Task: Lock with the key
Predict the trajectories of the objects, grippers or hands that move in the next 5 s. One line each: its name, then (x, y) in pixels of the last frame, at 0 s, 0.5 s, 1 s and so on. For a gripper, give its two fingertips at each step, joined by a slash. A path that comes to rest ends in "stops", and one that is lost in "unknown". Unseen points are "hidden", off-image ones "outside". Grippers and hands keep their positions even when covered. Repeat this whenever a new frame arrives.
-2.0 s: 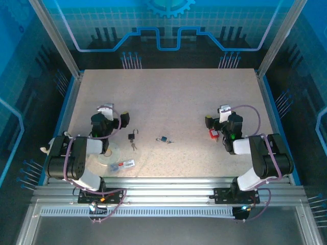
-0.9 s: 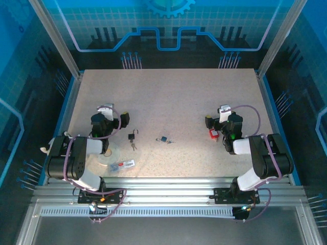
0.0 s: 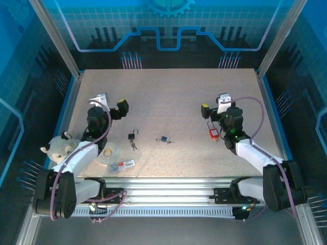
robot's left gripper: (107, 103)/(124, 100) (114, 111)/(126, 102) (115, 129)/(130, 121) (120, 135)/(138, 131) (122, 137)/(138, 133) (123, 140)/(136, 138) (124, 138)/(136, 136) (125, 137)/(136, 136) stops
robot's right gripper: (205, 104)/(224, 100) (209, 95)/(221, 100) (199, 108)/(216, 108) (198, 116)/(216, 115) (197, 118)/(215, 116) stops

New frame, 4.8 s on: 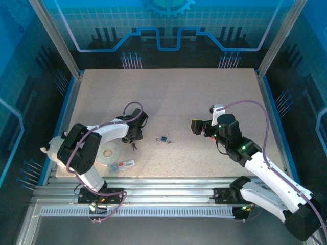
black padlock with keys: (132, 137) (132, 137) (132, 137) (132, 137) (134, 137) (140, 137) (153, 135) (167, 133) (173, 132) stops
robot's left gripper: (127, 137)/(135, 136) (128, 137)/(135, 136) (129, 136)/(134, 135) (129, 136)/(134, 135) (132, 137)/(136, 137) (137, 134)/(141, 134) (150, 132)/(154, 133) (164, 133)/(168, 134) (169, 131)/(173, 132) stops
robot's right gripper: (195, 120)/(213, 117) (195, 120)/(213, 118) (194, 120)/(212, 118) (194, 122)/(211, 120) (191, 124)/(208, 122) (188, 127)/(204, 124) (185, 126)/(199, 125) (183, 123)/(192, 124) (180, 124)/(185, 126) (178, 126)/(181, 127) (178, 127)/(180, 127)

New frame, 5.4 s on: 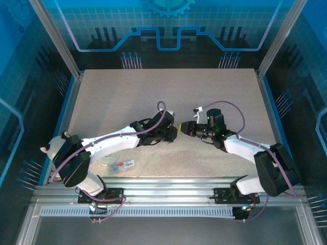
robot's left gripper: (170, 132)/(174, 133) (170, 132)/(174, 133) (169, 131)/(176, 132) (168, 130)/(176, 131) (166, 132)/(174, 134) (169, 133)/(175, 135) (170, 133)/(174, 135) (173, 134)/(174, 134) (172, 135)/(173, 135) (172, 137)/(173, 137) (175, 137)/(175, 138)

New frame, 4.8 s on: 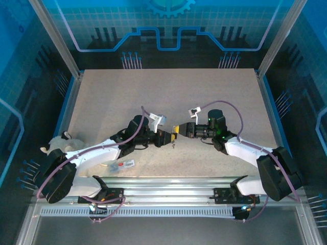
black padlock with keys: (174, 135) (177, 138) (177, 143) (178, 144) (173, 139) (170, 140) (170, 143) (170, 142) (171, 139) (173, 138) (175, 137)
robot's left gripper: (174, 137)/(174, 137) (177, 140)/(177, 140) (177, 144)/(177, 144) (177, 146)/(177, 146) (173, 140)/(173, 140) (170, 142)/(171, 142) (171, 144)/(171, 144) (170, 143)/(170, 144) (173, 140)/(173, 141) (177, 142)/(177, 143) (174, 136)/(174, 136)
robot's right gripper: (175, 129)/(175, 129) (176, 128)/(177, 128) (178, 124)/(180, 124) (178, 125)/(180, 125) (176, 127)/(178, 126) (173, 131)/(175, 130) (172, 132)/(175, 131) (173, 131)/(176, 130) (180, 127)/(184, 125) (179, 127)/(181, 123) (177, 130)/(178, 125)

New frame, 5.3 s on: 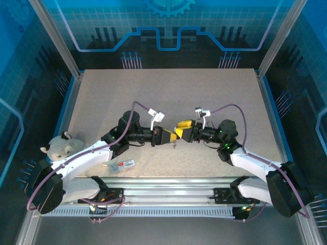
black padlock with keys: (176, 136) (176, 138) (175, 138) (175, 139) (174, 139) (174, 139) (174, 138) (174, 136) (172, 134) (171, 133) (169, 132)
robot's left gripper: (175, 136)/(176, 136) (176, 137)/(176, 137) (175, 138)/(175, 138) (174, 139)/(174, 140) (173, 139)/(174, 140) (173, 139)/(174, 140) (173, 138)/(173, 139) (173, 136)/(173, 137) (171, 134)/(171, 134) (169, 131)/(170, 131) (168, 130)/(168, 130)
robot's right gripper: (177, 130)/(178, 125) (176, 131)/(176, 126) (176, 131)/(177, 127) (176, 131)/(177, 128) (176, 131)/(177, 129) (176, 130)/(177, 129) (177, 129)/(177, 129) (177, 128)/(177, 128) (175, 126)/(175, 126) (173, 124)/(173, 124) (173, 124)/(173, 124)

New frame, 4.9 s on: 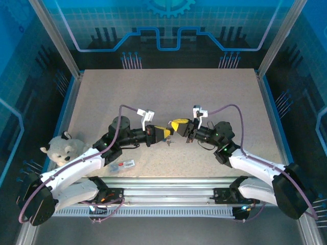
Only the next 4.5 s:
black padlock with keys: (170, 132) (168, 132) (167, 134) (167, 136) (166, 136) (165, 138) (163, 131) (162, 124) (162, 118) (168, 130)
robot's left gripper: (168, 130)/(169, 130) (166, 130)/(166, 130) (166, 130)/(166, 130) (165, 132)/(166, 132) (165, 132)/(165, 132) (163, 135)/(164, 135) (163, 136)/(163, 136) (161, 125)/(161, 125) (159, 117)/(160, 117) (169, 131)/(169, 131)
robot's right gripper: (173, 123)/(173, 123) (172, 125)/(172, 125) (172, 126)/(172, 126) (171, 130)/(171, 130) (170, 131)/(170, 131) (168, 134)/(168, 134) (168, 135)/(168, 135) (166, 143)/(166, 143) (172, 146)/(176, 141) (177, 130)/(181, 126)

